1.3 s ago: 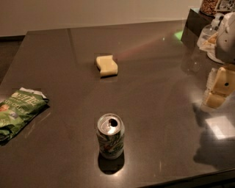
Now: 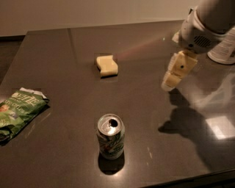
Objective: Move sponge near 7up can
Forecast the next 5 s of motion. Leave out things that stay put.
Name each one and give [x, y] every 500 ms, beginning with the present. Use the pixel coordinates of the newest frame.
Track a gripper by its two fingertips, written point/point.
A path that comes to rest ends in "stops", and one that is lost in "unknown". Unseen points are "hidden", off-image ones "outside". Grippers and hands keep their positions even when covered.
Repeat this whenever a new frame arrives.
yellow sponge: [107, 66] [107, 66] [107, 66] [107, 66] [107, 66] [107, 66] [107, 66] [108, 65] [114, 65] [123, 68] [128, 76]
robot gripper: [166, 88]/[167, 76] [148, 81]/[150, 69] [131, 79]/[134, 66] [123, 79]/[127, 65] [115, 80]/[120, 65] [111, 80]/[117, 63] [108, 79]/[114, 62] [110, 75]/[113, 64] [118, 74]/[119, 64] [130, 77]/[130, 65] [139, 86]/[136, 71]

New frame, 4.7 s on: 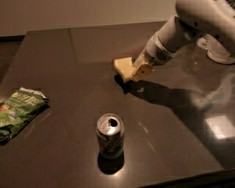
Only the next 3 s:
yellow sponge: [126, 70] [129, 80] [125, 91] [118, 102] [111, 113] [110, 113] [109, 111]
robot gripper: [134, 80]/[134, 66] [141, 90]/[137, 74] [140, 100]/[133, 83] [136, 110]/[125, 93] [131, 121]/[117, 104] [130, 121]/[116, 103] [128, 121]/[114, 100]

